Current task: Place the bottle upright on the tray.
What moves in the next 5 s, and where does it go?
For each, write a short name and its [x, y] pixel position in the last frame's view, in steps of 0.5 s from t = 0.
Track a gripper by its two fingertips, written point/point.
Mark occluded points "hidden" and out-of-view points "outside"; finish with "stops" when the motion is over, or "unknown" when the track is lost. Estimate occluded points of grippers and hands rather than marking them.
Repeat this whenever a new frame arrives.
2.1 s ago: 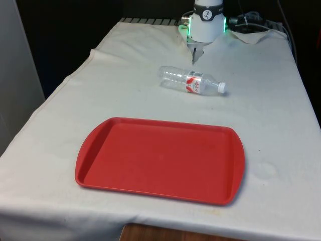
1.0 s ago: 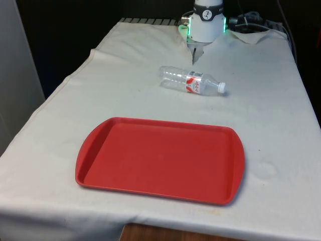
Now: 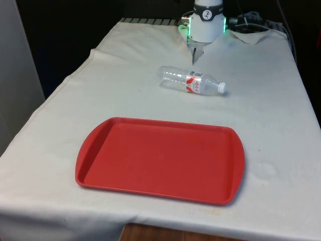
black robot gripper: outside outside [180, 3]/[188, 0] [182, 4]/[190, 0] [183, 5]/[191, 0] [185, 6]/[193, 0] [186, 7]/[194, 0] [187, 15]/[196, 5] [191, 27]/[198, 15] [192, 38]/[198, 26] [192, 50]/[198, 37]

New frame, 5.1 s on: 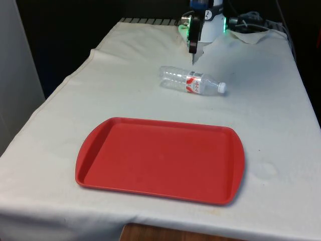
black robot gripper: [193, 52]/[198, 39] [190, 63]/[195, 48] [186, 68]/[193, 53] [187, 69]/[196, 54] [188, 69]/[198, 54] [190, 70]/[200, 55] [186, 70]/[197, 55] [181, 69]/[193, 55] [178, 69]/[191, 54] stops

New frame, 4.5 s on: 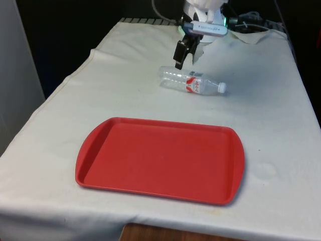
black robot gripper: [178, 68]/[191, 54] [179, 70]/[190, 55] [179, 71]/[189, 57] [181, 73]/[189, 60] [185, 76]/[193, 62] [190, 79]/[197, 65] [192, 86]/[198, 71] [190, 90]/[196, 74] stops

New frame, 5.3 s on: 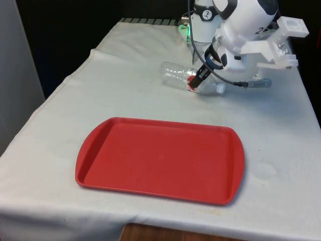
clear plastic bottle: [191, 79] [191, 78] [190, 70] [190, 62] [192, 57] [195, 56] [196, 54] [196, 42] [198, 36] [201, 37] [201, 42]
black robot gripper: [192, 86]/[195, 78] [192, 85]/[195, 79] [192, 78]/[194, 72] [192, 70]/[194, 63] [194, 65]/[196, 58] [197, 63]/[199, 57] [199, 60]/[201, 54] [199, 49]/[201, 43] [201, 43]/[204, 37] [204, 44]/[207, 38] [204, 48]/[208, 43]

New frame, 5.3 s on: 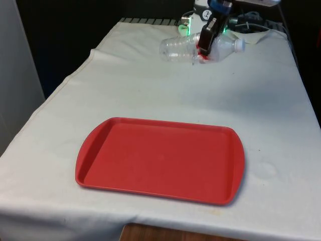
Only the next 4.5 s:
clear plastic bottle: [200, 48] [199, 58] [199, 69] [200, 76] [202, 79] [204, 75] [206, 70] [210, 67] [216, 68] [217, 69]
black robot gripper: [203, 55]/[207, 49] [203, 65]/[206, 59] [202, 75]/[206, 69] [203, 82]/[207, 76] [204, 85]/[210, 79] [205, 82]/[212, 76] [207, 77]/[215, 71] [210, 73]/[220, 68] [215, 74]/[226, 69] [215, 74]/[226, 70]

